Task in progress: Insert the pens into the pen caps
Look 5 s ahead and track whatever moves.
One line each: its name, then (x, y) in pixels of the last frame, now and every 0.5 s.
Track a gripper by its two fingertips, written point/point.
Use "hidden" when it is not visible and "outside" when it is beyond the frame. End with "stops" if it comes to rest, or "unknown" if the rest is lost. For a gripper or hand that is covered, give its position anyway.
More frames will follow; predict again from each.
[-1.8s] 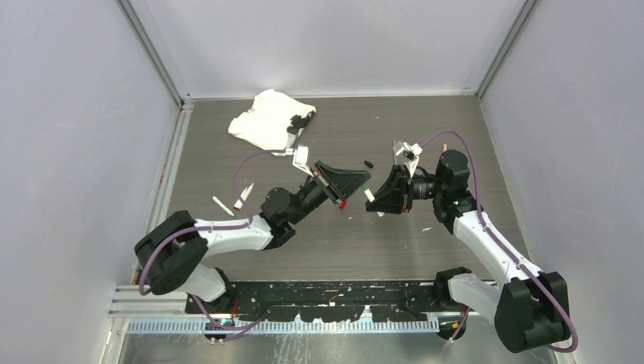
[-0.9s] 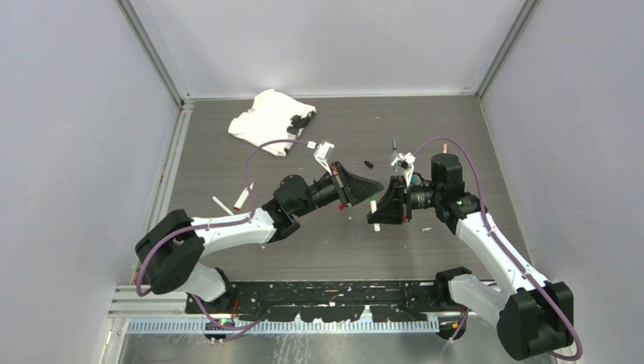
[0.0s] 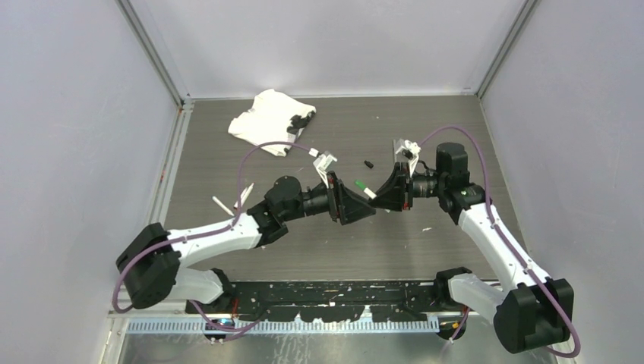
white marker with green cap: (373, 196) (381, 178) (428, 157) (436, 155) (433, 161) stops
robot's left gripper: (369, 203)/(376, 211) (335, 197)/(349, 220) (316, 186)/(335, 215) (308, 188)/(327, 217) (307, 186)/(326, 216) (306, 185)/(325, 214) (302, 182)/(323, 210) (263, 165)/(285, 171) (239, 195)/(249, 189) (222, 204)/(233, 195) (221, 208)/(229, 201)
robot's right gripper: (368, 203)/(368, 200) (381, 189)/(382, 185) (423, 161)/(427, 160) (434, 158)/(438, 159) (430, 165)/(435, 166) (426, 165)/(436, 166) (429, 134)/(444, 131) (398, 158)/(408, 153) (389, 163)/(398, 156) stops

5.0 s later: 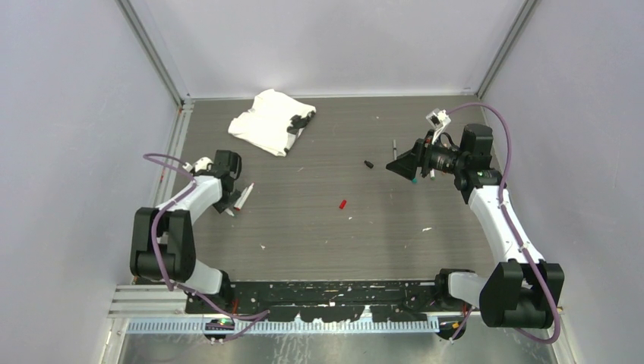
white pen: (222, 206) (222, 206) (223, 206) (223, 205) (228, 205) (257, 205) (285, 204) (327, 204) (349, 221) (364, 231) (365, 232)
robot's left gripper: (222, 208)/(229, 202) (221, 210)/(227, 205) (223, 210)/(227, 206) (223, 211)/(228, 206) (225, 209)/(227, 207) (228, 208)/(230, 207) (267, 202)/(269, 200) (326, 208)/(327, 208) (351, 230)/(353, 230) (363, 232)/(364, 232) (364, 233)/(365, 233)
robot's right gripper: (387, 165)/(397, 158) (387, 166)/(397, 158) (387, 166)/(397, 158) (387, 166)/(397, 158) (387, 166)/(397, 158) (387, 166)/(397, 158) (383, 179)/(391, 165) (380, 217)/(378, 195) (378, 235)/(369, 212) (375, 238)/(367, 223) (371, 232)/(368, 228)

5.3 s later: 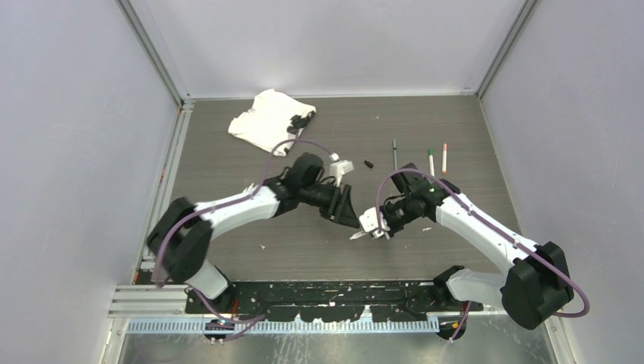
white pen: (365, 232) (359, 195) (361, 193) (362, 193) (362, 193) (363, 193) (364, 191) (367, 185) (369, 178) hidden hidden
robot's left gripper: (353, 221)/(359, 224) (320, 185)/(334, 203) (342, 171)/(349, 179) (355, 173)/(355, 174) (360, 179)/(361, 180) (359, 175)/(360, 177) (359, 176)/(360, 177) (359, 176)/(360, 177) (338, 166)/(348, 173) (313, 152)/(333, 166) (293, 174)/(312, 190)
robot's right gripper: (370, 233)/(368, 228) (357, 199)/(358, 196) (352, 196)/(352, 194) (352, 196)/(352, 194) (351, 196)/(352, 192) (353, 199)/(354, 196) (353, 200)/(354, 196) (352, 198)/(353, 196) (362, 189)/(364, 187) (407, 174)/(410, 173) (422, 177)/(426, 176)

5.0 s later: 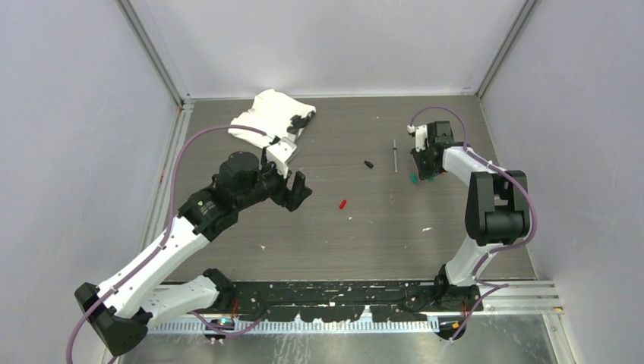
white pen: hidden hidden (392, 179) (401, 166) (411, 151) (418, 149) (423, 151) stops
teal pen cap: (414, 179) (403, 183) (392, 188) (391, 188) (391, 188) hidden hidden hidden hidden hidden hidden
robot's left gripper: (293, 173)/(312, 190) (293, 174)/(312, 191) (293, 174)/(312, 191) (294, 174)/(313, 191) (319, 183)/(338, 194) (368, 184)/(380, 186) (382, 187)/(393, 190) (388, 185)/(396, 187) (389, 187)/(392, 188) (361, 211)/(363, 213) (330, 238)/(330, 241)
robot's right gripper: (422, 177)/(426, 176) (414, 177)/(417, 176) (394, 187)/(397, 186) (383, 184)/(386, 183) (404, 155)/(407, 154) (412, 162)/(415, 162) stops

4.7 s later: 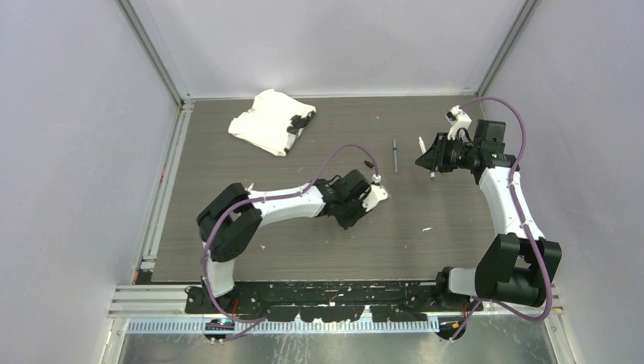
robot's left gripper: (352, 222)/(353, 225) (327, 237)/(328, 240) (321, 222)/(324, 233) (325, 223)/(327, 224) (321, 237)/(322, 237) (317, 232)/(318, 232) (313, 220)/(314, 220) (305, 210)/(320, 210) (304, 218)/(313, 214) (308, 232)/(320, 227) (314, 229)/(323, 225)

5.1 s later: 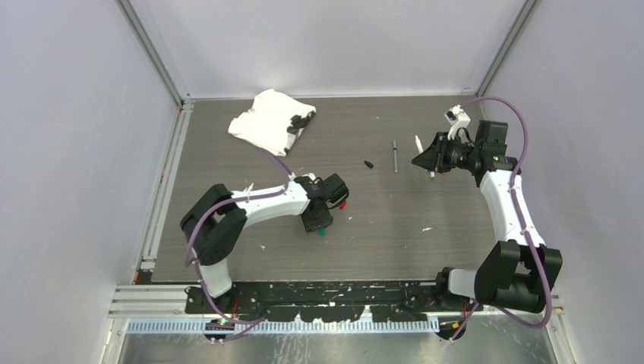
white pen: (422, 152) (422, 152) (421, 152) (408, 162) (371, 186) (356, 195) (349, 200) stops
teal pen cap: (321, 231) (321, 231) (321, 231) (328, 218) (323, 195) (327, 180) (329, 178) (329, 179) stops
robot's left gripper: (314, 229)/(323, 226) (317, 230)/(322, 228) (319, 229)/(321, 229) (325, 213)/(327, 212) (320, 190)/(321, 189) (323, 174)/(324, 174) (324, 173)/(325, 172) (325, 174)/(326, 173) (327, 177)/(328, 176) stops
robot's right gripper: (413, 161)/(416, 161) (413, 161)/(416, 160) (413, 162)/(415, 161) (399, 172)/(400, 170) (363, 196)/(363, 194) (349, 205)/(350, 203) (342, 212)/(343, 211) stops

